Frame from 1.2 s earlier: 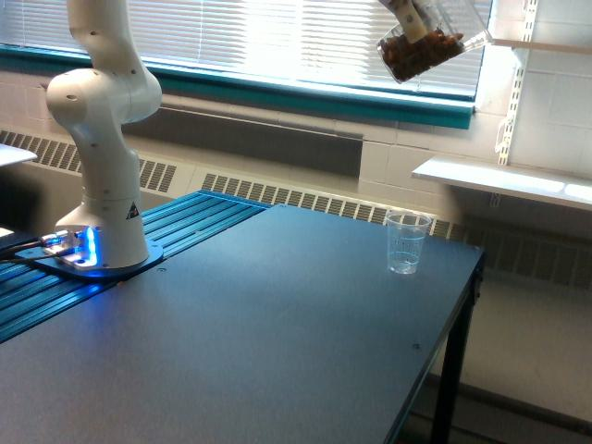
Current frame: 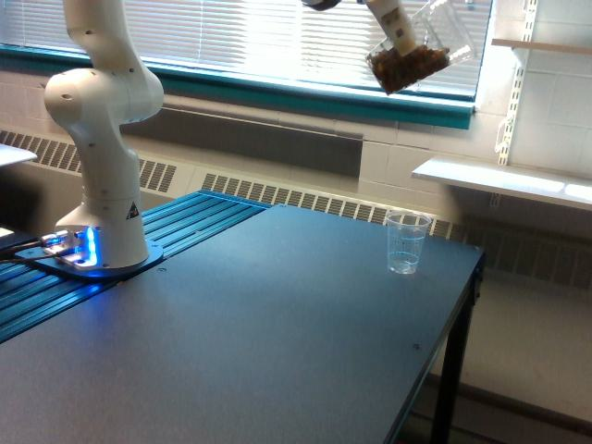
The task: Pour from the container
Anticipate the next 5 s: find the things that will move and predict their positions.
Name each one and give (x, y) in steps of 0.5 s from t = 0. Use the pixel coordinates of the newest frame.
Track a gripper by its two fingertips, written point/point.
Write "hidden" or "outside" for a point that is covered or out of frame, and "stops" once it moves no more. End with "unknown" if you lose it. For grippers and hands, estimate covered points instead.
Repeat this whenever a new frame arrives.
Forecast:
clear plastic container: (421, 48) (417, 60) (413, 71) (406, 91) (400, 111) (389, 131) (380, 148) (377, 160) (379, 165) (380, 169) (379, 172)
brown beans: (406, 68) (403, 79) (400, 90) (394, 108) (388, 126) (379, 145) (370, 160) (367, 172) (369, 177) (370, 180) (368, 183)
gripper: (413, 58)/(414, 60) (404, 64)/(404, 65) (405, 80)/(405, 81) (412, 94)/(410, 95) (401, 113)/(399, 114) (384, 137)/(382, 138) (378, 150)/(376, 150) (373, 164)/(371, 165) (377, 168)/(375, 169) (378, 172)/(376, 173) (375, 177)/(373, 178)

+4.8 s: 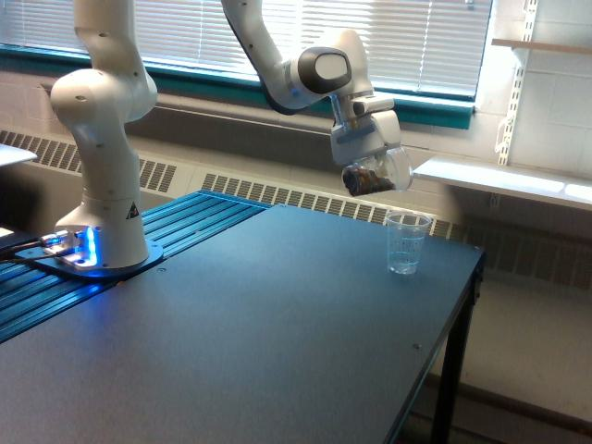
brown beans: (367, 183) (370, 183) (369, 184) (372, 184) (377, 191) (382, 203) (387, 216) (394, 231) (400, 248) (403, 256) (404, 258)

